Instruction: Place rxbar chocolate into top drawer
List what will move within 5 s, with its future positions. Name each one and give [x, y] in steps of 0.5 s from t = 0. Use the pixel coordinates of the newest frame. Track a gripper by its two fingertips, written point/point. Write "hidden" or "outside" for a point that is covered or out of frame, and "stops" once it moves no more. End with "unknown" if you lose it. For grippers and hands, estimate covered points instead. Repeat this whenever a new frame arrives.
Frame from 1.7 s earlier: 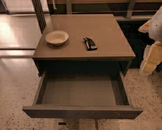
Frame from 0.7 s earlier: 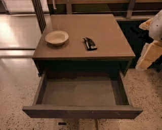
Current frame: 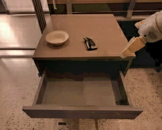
black chocolate rxbar: [90, 44] [90, 44] [90, 44] [90, 44] [90, 44] [90, 44] [90, 44] [90, 44] [89, 44] [87, 45] [85, 45]
robot gripper: [122, 56]/[135, 25] [111, 48]/[126, 25] [108, 46]/[124, 26] [105, 47]/[121, 28] [96, 50]/[111, 33] [89, 52]/[102, 36] [85, 52]/[98, 37] [83, 52]/[95, 38] [85, 50]/[91, 42] [86, 48]/[89, 44] [86, 47]/[88, 43]

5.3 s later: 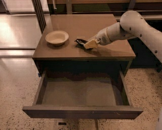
black chocolate rxbar: [84, 44] [86, 44] [92, 50] [100, 61] [105, 68] [108, 72] [108, 72] [103, 72] [100, 72] [101, 72] [100, 77]
robot gripper: [85, 46]/[87, 42] [88, 47]/[90, 42] [93, 54]/[95, 49] [100, 65]/[103, 59] [105, 73]/[108, 68] [108, 77]/[111, 73] [109, 75]/[111, 73] [103, 74]/[105, 71] [100, 73]/[102, 71] [100, 73]/[103, 71] [99, 74]/[103, 71]

